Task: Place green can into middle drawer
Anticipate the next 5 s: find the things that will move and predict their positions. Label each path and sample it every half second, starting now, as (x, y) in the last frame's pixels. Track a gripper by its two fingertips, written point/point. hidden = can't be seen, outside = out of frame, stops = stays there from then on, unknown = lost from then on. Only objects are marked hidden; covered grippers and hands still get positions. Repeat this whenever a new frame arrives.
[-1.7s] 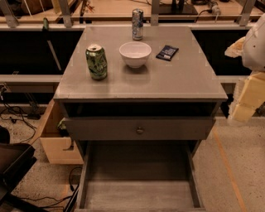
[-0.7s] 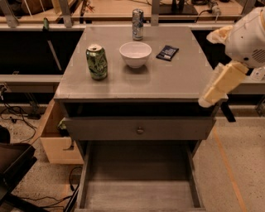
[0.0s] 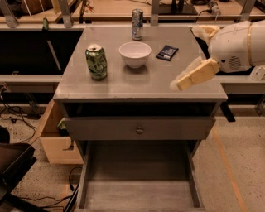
green can: (97, 62) (97, 62) (97, 62) (97, 62) (97, 62) (97, 62) (97, 62) (96, 62) (93, 63) (91, 64) (89, 65)
robot gripper: (173, 86)/(194, 30) (159, 81)/(184, 28) (146, 77)/(173, 26) (114, 64)/(142, 20) (96, 61)/(123, 22) (84, 61)/(112, 27) (79, 61)/(106, 31) (75, 62)/(100, 36) (74, 61)/(93, 40) (72, 60)/(87, 44) (71, 59)/(83, 46)

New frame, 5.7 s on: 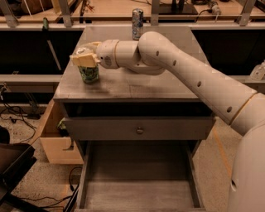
green can: (87, 65) (85, 69) (82, 72) (83, 88) (111, 122) (129, 136) (135, 140) (134, 159) (130, 173) (125, 181) (121, 179)
robot gripper: (71, 58)/(79, 47) (66, 63)/(75, 48) (61, 67)/(71, 49) (61, 86)/(70, 64) (91, 123)/(99, 100) (112, 137)/(119, 115) (119, 141)/(125, 120) (120, 160)/(126, 141) (118, 175)/(124, 157) (116, 183)/(121, 165) (111, 181)/(116, 165)

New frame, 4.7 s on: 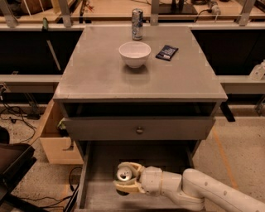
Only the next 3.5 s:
green can: (123, 181) (120, 180) (116, 181) (114, 184) (113, 186) (112, 186) (112, 187) (114, 192)
robot gripper: (114, 183)/(119, 166) (110, 181)/(115, 165) (108, 183)/(112, 167) (105, 186)/(109, 171) (104, 187)/(108, 172) (104, 188)/(107, 172) (102, 189)/(107, 171) (104, 200)/(113, 164)

